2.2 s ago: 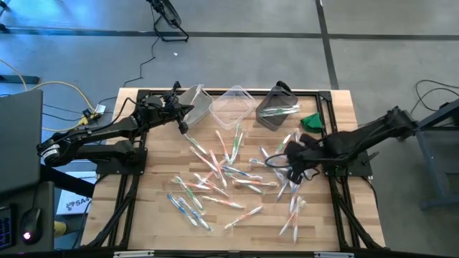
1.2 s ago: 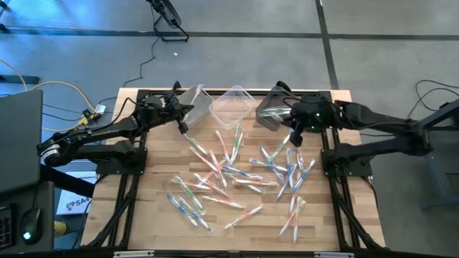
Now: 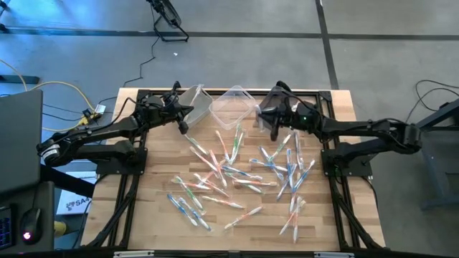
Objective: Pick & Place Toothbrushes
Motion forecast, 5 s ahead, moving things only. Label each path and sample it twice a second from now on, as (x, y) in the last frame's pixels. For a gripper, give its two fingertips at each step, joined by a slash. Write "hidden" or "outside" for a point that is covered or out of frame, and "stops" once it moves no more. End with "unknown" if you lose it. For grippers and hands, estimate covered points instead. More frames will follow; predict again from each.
blue wrapped toothbrush: (260, 117) (259, 115) (259, 114) (258, 113) (260, 107) (261, 104) (258, 103) (244, 108) (236, 109) stops
robot's left gripper: (194, 108)/(194, 108) (194, 108)/(194, 108) (194, 108)/(194, 108) (194, 108)/(194, 108) (194, 107)/(194, 107) (197, 99)/(197, 99) (199, 100)/(200, 104) (207, 105)/(209, 110) (221, 111)/(221, 117) (232, 113)/(232, 119) (232, 114)/(233, 120)
robot's right gripper: (258, 114)/(258, 113) (259, 110)/(259, 110) (259, 110)/(259, 110) (259, 108)/(259, 108) (261, 99)/(261, 98) (262, 97)/(262, 96) (259, 98)/(259, 97) (243, 102)/(243, 101) (234, 103)/(234, 102) stops

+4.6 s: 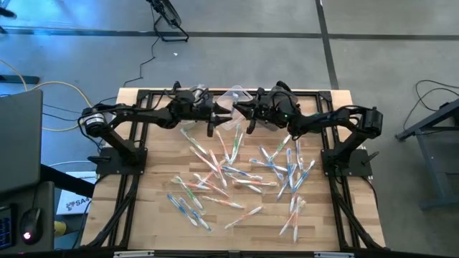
blue wrapped toothbrush: (233, 110) (233, 110) (233, 110) (233, 111) (234, 123) (248, 149) (251, 154) stops
robot's left gripper: (232, 114)/(233, 119) (232, 114)/(233, 120) (232, 115)/(232, 116) (232, 115)/(232, 117) (232, 115)/(232, 117) (229, 107)/(229, 107) (230, 113)/(230, 113) (227, 111)/(227, 111) stops
robot's right gripper: (234, 104)/(234, 103) (234, 103)/(234, 103) (234, 102)/(234, 102) (233, 107)/(233, 105) (233, 114)/(234, 104) (243, 102)/(247, 93) (247, 121)/(248, 115) (254, 141)/(254, 135) (259, 152)/(259, 146) stops

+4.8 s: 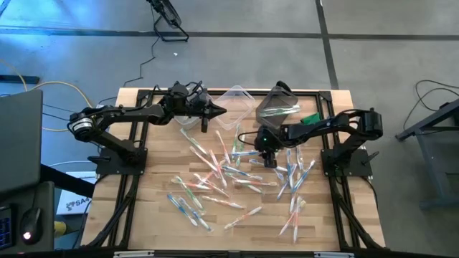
blue wrapped toothbrush: (251, 153) (251, 151) (252, 149) (253, 139) (256, 125) (255, 107) (249, 100) (237, 108) (234, 110) stops
robot's left gripper: (227, 111)/(227, 111) (227, 111)/(227, 111) (227, 111)/(227, 111) (227, 111)/(227, 111) (221, 100)/(221, 100) (219, 97)/(219, 97) (219, 94)/(219, 99) (223, 97)/(223, 104) (226, 104)/(227, 111) stops
robot's right gripper: (259, 155)/(259, 149) (256, 153)/(256, 149) (257, 150)/(257, 149) (257, 142)/(257, 142) (262, 129)/(262, 128) (260, 108)/(260, 108) (254, 104)/(254, 104) (239, 111)/(239, 110) (236, 113)/(237, 113) stops

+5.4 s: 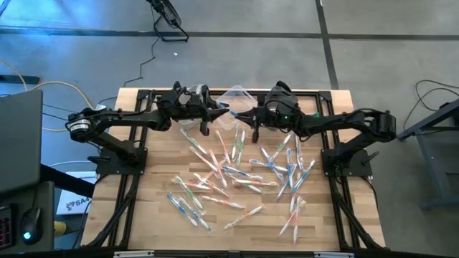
blue wrapped toothbrush: (232, 112) (231, 112) (230, 109) (228, 101) (229, 94) (228, 87) (228, 94) (229, 102) (230, 106) (231, 108) (231, 110)
robot's left gripper: (229, 107)/(229, 110) (229, 108)/(229, 110) (229, 107)/(229, 110) (226, 88)/(226, 90) (224, 76)/(225, 78) (230, 81)/(231, 83) (230, 90)/(231, 91) (232, 98)/(233, 100) (231, 100)/(232, 102) (231, 88)/(234, 94) (234, 86)/(237, 90)
robot's right gripper: (235, 115)/(235, 115) (235, 117)/(235, 115) (237, 119)/(241, 107) (257, 118)/(261, 106) (263, 121)/(264, 117) (269, 117)/(269, 117) (273, 124)/(273, 123) stops

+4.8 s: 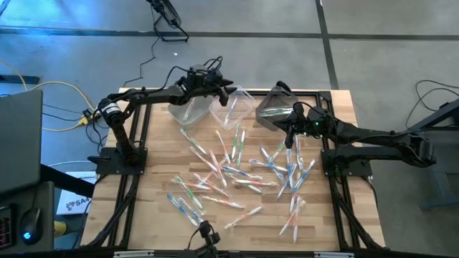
robot's left gripper: (234, 83)/(237, 88) (236, 93)/(236, 94) (225, 98)/(225, 98) (212, 104)/(212, 104) (203, 108)/(203, 108) (200, 110)/(200, 110) stops
robot's right gripper: (273, 123)/(273, 122) (273, 123)/(273, 122) (273, 121)/(273, 121) (273, 121)/(273, 121) (273, 120)/(273, 120) (273, 120)/(273, 120) (274, 124)/(274, 124) (286, 132)/(286, 132) (292, 146)/(292, 145) (289, 154)/(295, 151) (286, 155)/(293, 153)

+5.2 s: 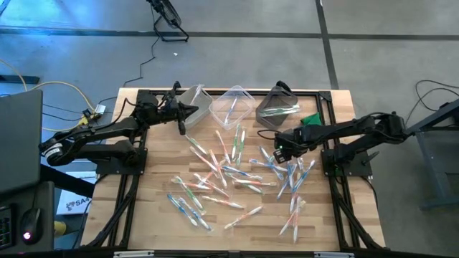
blue wrapped toothbrush: (290, 168) (290, 168) (290, 169) (291, 169) (289, 156) (284, 134) (280, 110) (277, 102) (255, 102) (237, 108) (236, 110)
robot's left gripper: (199, 108)/(199, 108) (199, 109)/(199, 109) (199, 109)/(199, 109) (199, 109)/(199, 109) (199, 109)/(199, 109) (199, 109)/(199, 109) (199, 109)/(199, 109) (198, 102)/(198, 102) (193, 93)/(194, 93) (197, 98)/(197, 98) (202, 104)/(204, 109)
robot's right gripper: (286, 155)/(293, 153) (287, 157)/(293, 154) (287, 157)/(294, 155) (289, 157)/(293, 155) (290, 156)/(290, 155) (276, 142)/(276, 142) (280, 108)/(280, 108) (275, 99)/(275, 99) (251, 97)/(251, 97) (235, 102)/(235, 102) (234, 106)/(234, 105)

